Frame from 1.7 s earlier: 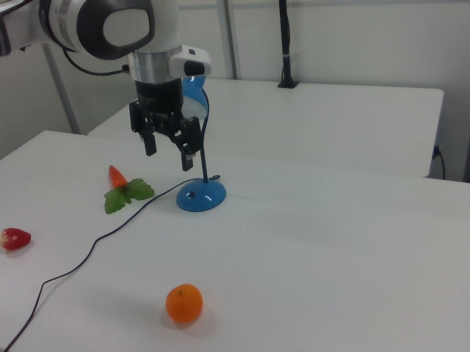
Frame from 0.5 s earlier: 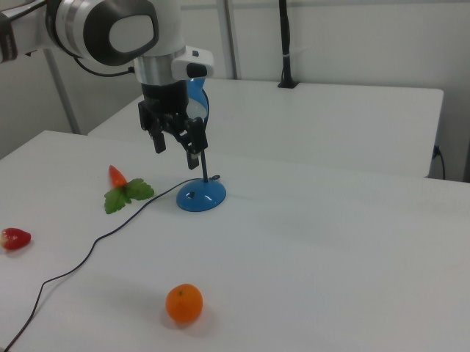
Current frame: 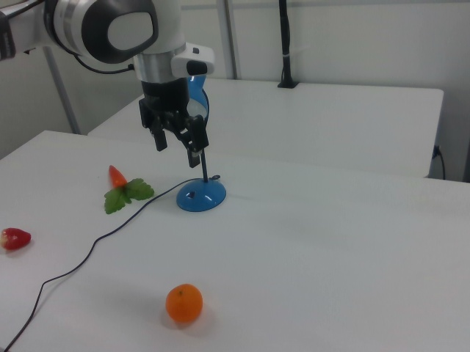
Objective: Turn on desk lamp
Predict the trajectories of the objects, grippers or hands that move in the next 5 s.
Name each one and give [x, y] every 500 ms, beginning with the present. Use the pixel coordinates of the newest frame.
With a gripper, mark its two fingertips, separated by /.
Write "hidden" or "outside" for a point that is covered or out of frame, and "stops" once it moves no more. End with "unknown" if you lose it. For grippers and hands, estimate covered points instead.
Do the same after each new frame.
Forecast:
gripper: [194, 165]/[165, 150] [203, 162]/[174, 145] [202, 162]/[179, 149] [183, 153]/[180, 151] [185, 141]/[183, 139] [176, 153]/[173, 152] [181, 171]/[179, 170] [187, 184]/[186, 183] [190, 189]/[188, 189] [194, 188]/[192, 187] [196, 189]/[194, 189]

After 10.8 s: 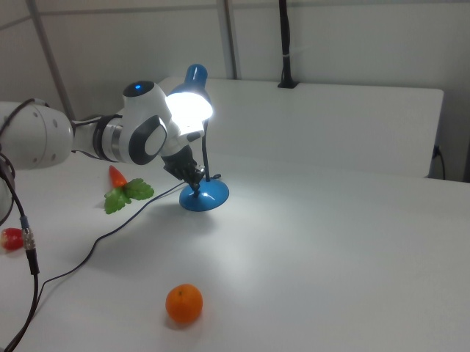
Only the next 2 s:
gripper: [198, 189]/[197, 189] [190, 181]/[189, 181] [180, 178]/[171, 175] [167, 180]/[141, 166] [159, 181]/[133, 165]

